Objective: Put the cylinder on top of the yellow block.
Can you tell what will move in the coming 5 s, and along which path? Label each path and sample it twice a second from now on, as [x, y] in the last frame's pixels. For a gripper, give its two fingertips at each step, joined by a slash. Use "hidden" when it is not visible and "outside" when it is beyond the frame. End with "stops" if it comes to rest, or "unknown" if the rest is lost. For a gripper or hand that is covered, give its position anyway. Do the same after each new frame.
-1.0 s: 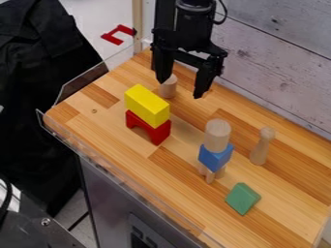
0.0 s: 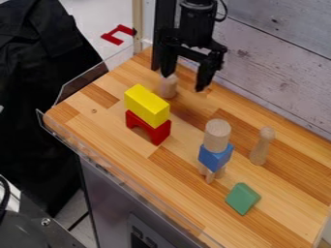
small wooden cylinder: [168, 86] [168, 86] [168, 86] [166, 86] [165, 86] [164, 84] [160, 77] [156, 69] [153, 61] [141, 66] [133, 72]
black robot gripper: [166, 77]/[199, 91] [155, 74]/[187, 86] [144, 70]/[175, 82] [147, 78]/[173, 88] [149, 85]/[172, 94] [151, 90]/[169, 98] [146, 84]/[166, 91] [141, 78]/[162, 84] [137, 71]/[159, 78] [124, 77]/[147, 83] [117, 83]/[140, 89]

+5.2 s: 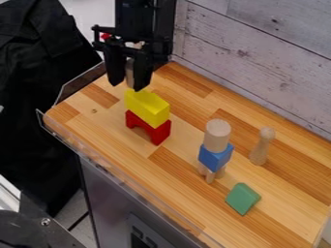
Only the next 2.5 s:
small wooden cylinder: [131, 74] [135, 81] [145, 93] [146, 93] [148, 93] [150, 93]
black robot gripper: [115, 85]/[138, 91] [118, 91]/[141, 97] [128, 103]/[149, 110] [136, 90]/[162, 98] [144, 76]/[175, 86] [152, 63]/[188, 74]

